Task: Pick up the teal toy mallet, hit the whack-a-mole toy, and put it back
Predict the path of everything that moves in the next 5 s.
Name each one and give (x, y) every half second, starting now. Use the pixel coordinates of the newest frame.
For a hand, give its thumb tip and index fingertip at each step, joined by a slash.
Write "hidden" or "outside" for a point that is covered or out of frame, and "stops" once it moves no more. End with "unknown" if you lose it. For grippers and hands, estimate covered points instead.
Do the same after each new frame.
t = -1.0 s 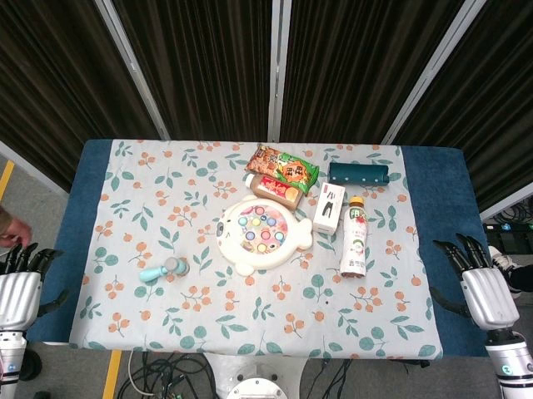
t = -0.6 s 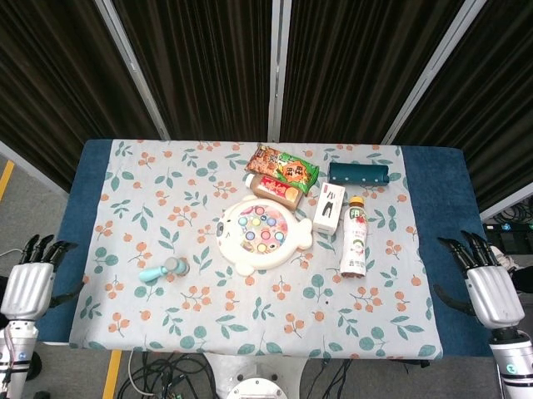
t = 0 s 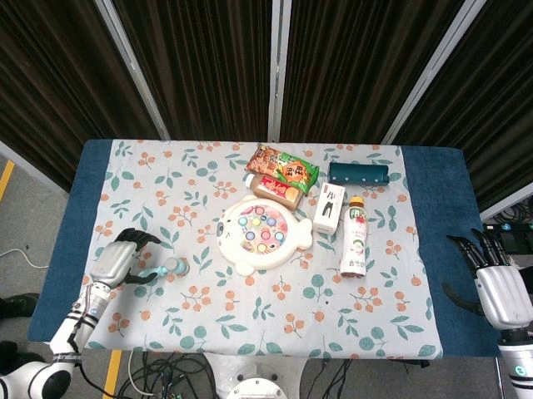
teal toy mallet: (165, 269) (165, 269) (165, 269) (165, 269) (165, 269) (165, 269) (165, 263) (192, 244) (232, 229) (236, 215) (234, 216)
left robot hand: (157, 273)/(161, 242) (163, 276)/(165, 254) (171, 278)/(171, 256) (173, 275)/(170, 256) (173, 275)/(169, 257) (173, 274)/(168, 258) (172, 264)/(168, 252) (197, 248)/(197, 234) (232, 234)/(239, 219) (237, 220)/(242, 205) (235, 221)/(240, 205)
right robot hand: (443, 283)/(446, 236) (443, 283)/(446, 236) (442, 283)/(446, 236) (443, 284)/(447, 237) (443, 285)/(447, 238) (443, 285)/(446, 238) (444, 287)/(449, 239) (446, 288)/(451, 241) (451, 291)/(459, 244) stops

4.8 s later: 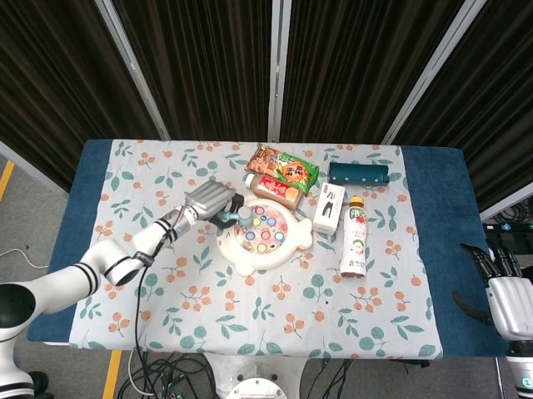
teal toy mallet: (235, 217) (232, 214) (231, 215) (225, 213) (205, 215) (185, 224) (184, 223) (183, 225) (181, 229) stops
left robot hand: (236, 222)/(241, 207) (234, 219)/(238, 203) (234, 220)/(237, 204) (228, 218)/(231, 203) (209, 220)/(210, 205) (191, 229)/(189, 216) (187, 228)/(192, 216) (185, 238)/(190, 218) (182, 242)/(188, 221) (176, 242)/(184, 218) (166, 234)/(175, 196)

